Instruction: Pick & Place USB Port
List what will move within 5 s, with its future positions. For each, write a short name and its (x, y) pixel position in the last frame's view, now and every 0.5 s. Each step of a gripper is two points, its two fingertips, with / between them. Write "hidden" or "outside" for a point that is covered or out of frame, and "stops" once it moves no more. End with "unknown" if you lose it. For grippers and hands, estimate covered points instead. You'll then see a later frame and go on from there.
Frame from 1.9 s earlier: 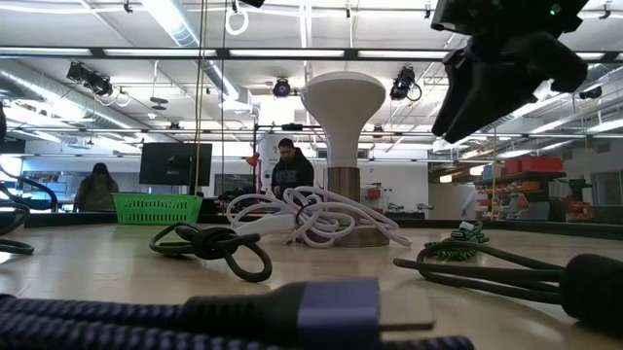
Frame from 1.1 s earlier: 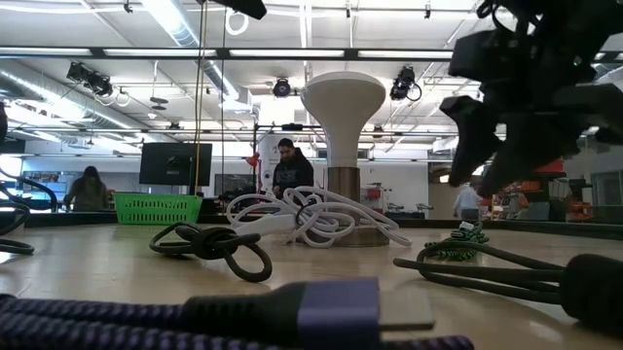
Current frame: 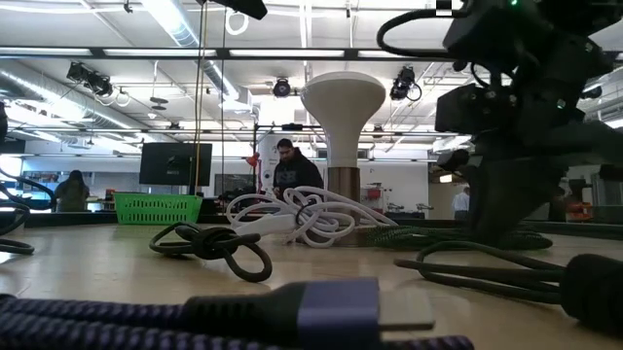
green braided cable: (461, 237) (479, 172) hidden hidden hidden hidden hidden hidden hidden hidden hidden
robot's left gripper: (262, 16)/(264, 13) (262, 16)/(264, 13) (257, 22)/(259, 19) (256, 22)/(258, 18) (255, 22)/(258, 16) (253, 12)/(257, 4) (251, 4)/outside outside outside outside (183, 33)/(183, 22)
robot's right gripper: (479, 256)/(476, 255) (502, 181)/(501, 181) outside outside outside outside outside outside outside outside outside

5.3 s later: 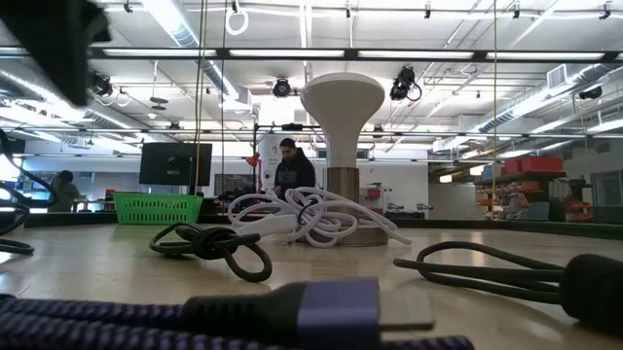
black bundled cable: (6, 230) (6, 230) (6, 230) (5, 233) (70, 183) (151, 121) (163, 130) (171, 140) (161, 160) (156, 180) (159, 181)
robot's left gripper: (77, 113)/(69, 107) outside outside outside outside (146, 127)/(147, 128) (169, 128)/(170, 129) (165, 141)/(166, 142) (162, 160)/(163, 161) (152, 181)/(153, 181) (159, 178)/(162, 180)
robot's right gripper: outside outside outside outside outside outside outside outside (411, 5)/(408, 9) (402, 12)/(400, 16) (402, 12)/(400, 16)

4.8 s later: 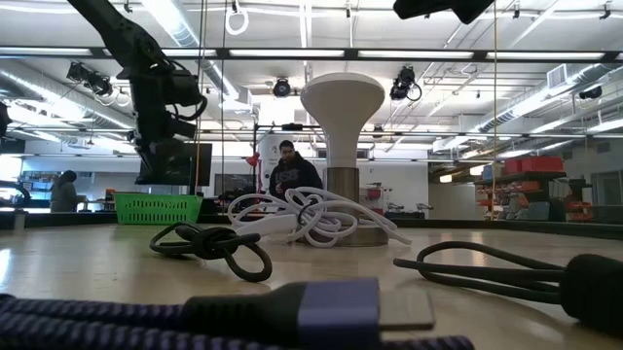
black knotted cable: (211, 249) (211, 249) (211, 249) (211, 249) (211, 249) (211, 249) (211, 249) (209, 249) (196, 248) (182, 236) (182, 182)
robot's left gripper: (159, 179)/(161, 180) (159, 178)/(162, 180) (159, 178)/(165, 181) (174, 175)/(177, 174) (181, 148)/(173, 136) (212, 101)/(192, 82) (215, 181)/(183, 174) (213, 223)/(172, 231) (198, 260)/(171, 268) (188, 250)/(186, 250) (204, 149)/(202, 150)
robot's right gripper: (402, 12)/(400, 16) (402, 13)/(400, 16) (402, 13)/(400, 16) (402, 13)/(400, 17) (398, 6)/(397, 10) (399, 8)/(398, 11) (399, 7)/(397, 11) (400, 8)/(399, 12) (403, 10)/(401, 14) (404, 12)/(402, 16) (407, 46)/(405, 49)

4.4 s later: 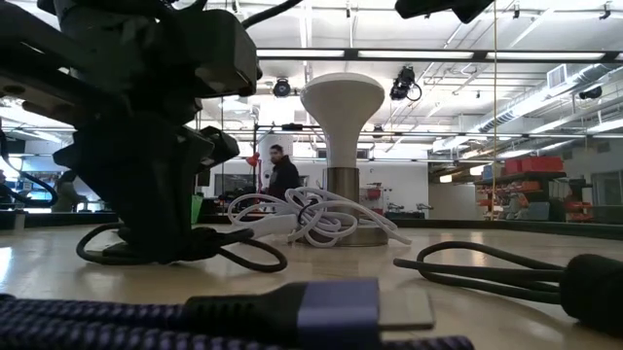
black knotted cable: (182, 247) (182, 193) (181, 139) (178, 114) (171, 135) (164, 156) (160, 172) (162, 182) (164, 191) hidden hidden
robot's left gripper: (184, 262)/(181, 262) (198, 172)/(196, 172) (213, 79)/(212, 79) (171, 138)/(170, 138) (164, 167)/(164, 168) (159, 168)/(159, 169) (159, 173)/(159, 174) (162, 184)/(163, 184) (160, 182)/(163, 187) (175, 171)/(179, 174) (205, 83)/(204, 72)
robot's right gripper: (404, 12)/(402, 15) (408, 47)/(406, 50) (410, 51)/(408, 53) (411, 55)/(409, 57) (403, 54)/(401, 56) (402, 54)/(400, 56) (402, 54)/(400, 56) (402, 54)/(400, 56) (402, 54)/(400, 56) (400, 55)/(399, 57) (388, 46)/(387, 48)

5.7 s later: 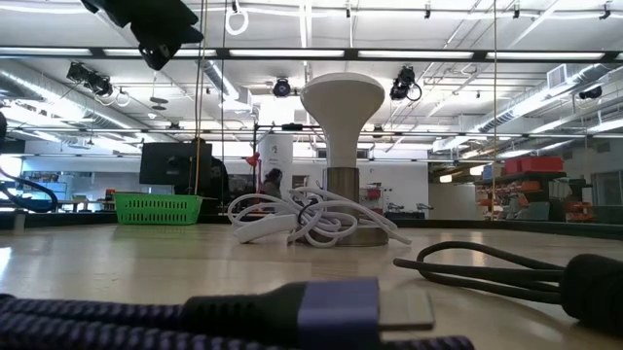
black cable with strap: (545, 283) (545, 283) (545, 283) (546, 285) (531, 284) (531, 189) hidden hidden hidden hidden hidden
robot's left gripper: (202, 37)/(196, 21) (213, 40)/(206, 23) (204, 62)/(196, 46) (205, 52)/(197, 34) (205, 51)/(197, 34) (205, 51)/(196, 34) (204, 51)/(196, 34) (205, 53)/(197, 36) outside outside outside
robot's right gripper: outside outside (506, 90)/(494, 145) (542, 273)/(534, 293) (511, 303)/(509, 317) (514, 296)/(514, 296) outside outside outside outside outside

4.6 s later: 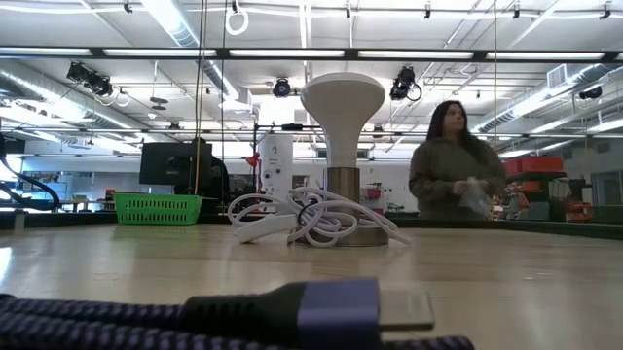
black cable with strap: hidden hidden hidden hidden hidden hidden (232, 23) (217, 49) (193, 91) (168, 133) (162, 158)
robot's left gripper: outside outside outside outside outside outside outside (204, 53)/(204, 53) (183, 96)/(184, 96) (180, 122)/(180, 123) (176, 156)/(176, 156)
robot's right gripper: outside outside outside outside outside outside outside outside outside/(383, 2) (378, 17)/(374, 32) (375, 27)/(371, 41)

